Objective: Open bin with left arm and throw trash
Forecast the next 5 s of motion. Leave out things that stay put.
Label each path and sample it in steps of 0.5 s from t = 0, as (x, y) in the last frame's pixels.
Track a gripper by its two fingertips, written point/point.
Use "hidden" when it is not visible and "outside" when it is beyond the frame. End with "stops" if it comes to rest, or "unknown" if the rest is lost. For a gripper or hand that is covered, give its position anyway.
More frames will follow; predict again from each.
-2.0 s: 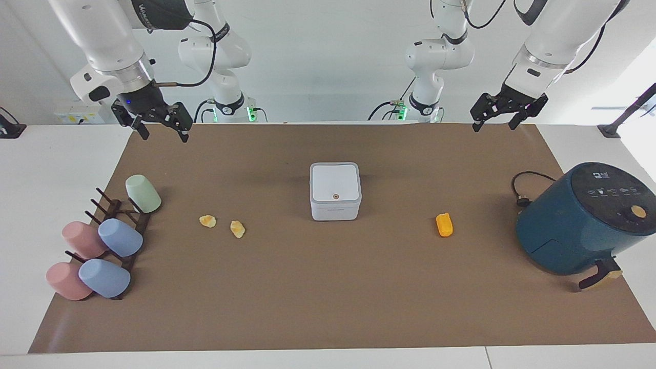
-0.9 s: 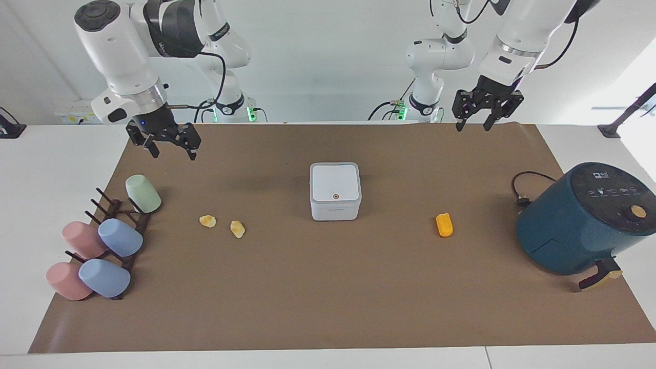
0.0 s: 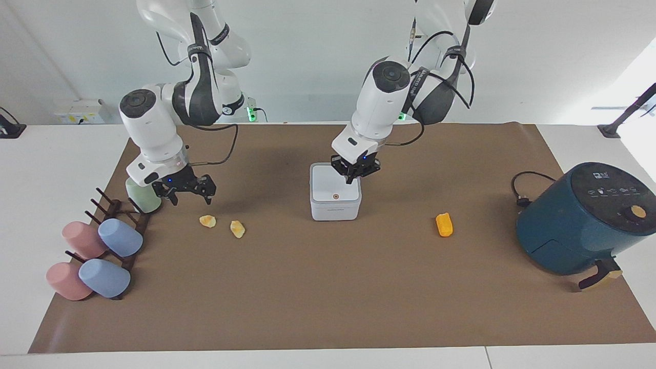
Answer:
yellow crumpled scrap: (207, 220) (207, 220) (207, 220) (207, 220) (206, 222) (196, 208) (187, 179) (212, 173) (271, 172) (311, 174) (331, 175)
robot's left gripper: (349, 182)/(349, 183) (338, 196)/(338, 196) (337, 199)/(337, 199) (338, 200)/(338, 200) (338, 201)/(338, 201) (337, 201)/(338, 201) (338, 200)/(338, 200) (353, 185)/(353, 185) (394, 158)/(394, 158) (452, 143)/(458, 144) (455, 157)/(487, 163)
robot's right gripper: (177, 203)/(208, 202) (189, 224)/(218, 222) (192, 223)/(220, 222) (193, 221)/(220, 218) (203, 222)/(209, 222) (196, 207)/(198, 207) (186, 177)/(189, 177) (209, 171)/(211, 171) (276, 171)/(279, 171) (320, 173)/(322, 173) (322, 172)/(333, 171)

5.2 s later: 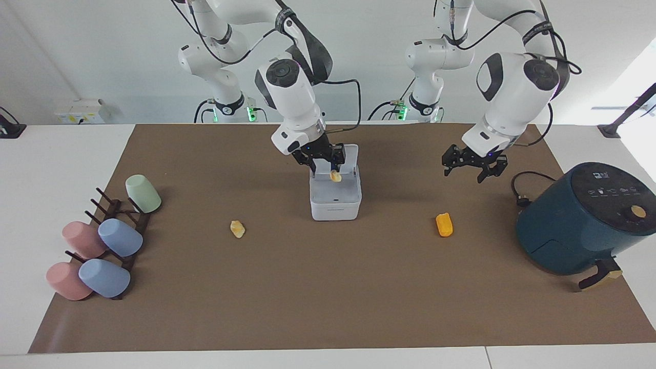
yellow crumpled scrap: (335, 175) (341, 190) stops
yellow crumpled scrap: (237, 229) (237, 229) (237, 229) (237, 229) (237, 229) (237, 227) (241, 228) (236, 216) (250, 186) (306, 176) (322, 179)
small orange bottle: (444, 224) (444, 224) (444, 224) (434, 217) (422, 208) (355, 191) (344, 188) (326, 192) stops
robot's left gripper: (449, 173)/(480, 179) (437, 216)/(466, 222) (437, 226)/(463, 232) (443, 230)/(454, 233) (414, 210)/(427, 211) (345, 194)/(356, 196) (338, 191)/(349, 194) (328, 185)/(356, 192) (376, 181)/(407, 185) (462, 166)/(494, 168) (479, 143)/(512, 145)
robot's right gripper: (316, 171)/(337, 171) (303, 174)/(332, 174) (255, 202)/(285, 201) (235, 236)/(263, 236) (230, 236)/(258, 236) (226, 229)/(254, 228) (235, 230)/(248, 229) (235, 218)/(239, 218) (245, 184)/(249, 184) (310, 174)/(313, 174) (323, 182)/(332, 180)

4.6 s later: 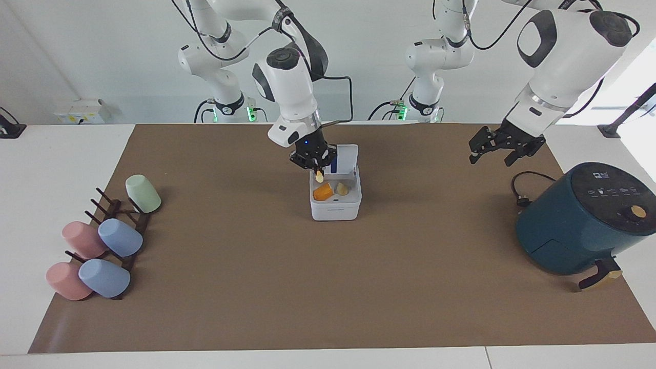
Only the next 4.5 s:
yellow crumpled scrap: (319, 175) (324, 180) (339, 187) stops
robot's left gripper: (474, 162)/(507, 164) (479, 141)/(513, 142) (480, 136)/(516, 136) (483, 140)/(518, 139) (482, 138)/(517, 137) (480, 136)/(515, 136) stops
robot's right gripper: (318, 176)/(321, 176) (321, 182)/(334, 180) (314, 179)/(343, 175) (305, 182)/(335, 177) (244, 183)/(276, 179) (201, 171)/(233, 172) (183, 163)/(216, 166) (164, 156)/(198, 158) (160, 141)/(195, 143) (155, 141)/(191, 144)

